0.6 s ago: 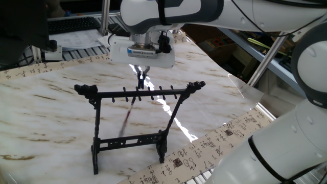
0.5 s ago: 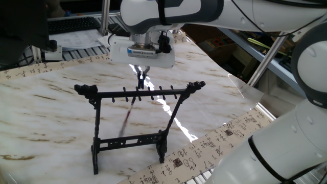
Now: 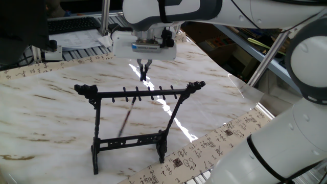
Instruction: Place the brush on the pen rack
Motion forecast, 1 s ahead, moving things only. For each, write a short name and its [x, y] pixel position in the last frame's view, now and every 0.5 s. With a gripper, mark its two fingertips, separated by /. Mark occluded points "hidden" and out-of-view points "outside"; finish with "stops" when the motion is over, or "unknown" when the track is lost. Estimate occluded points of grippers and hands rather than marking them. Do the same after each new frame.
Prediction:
red calligraphy brush: [127, 117] [134, 117] [126, 117]
gripper: [143, 84]/[143, 84] [146, 74]/[146, 74] [149, 64]/[149, 64]

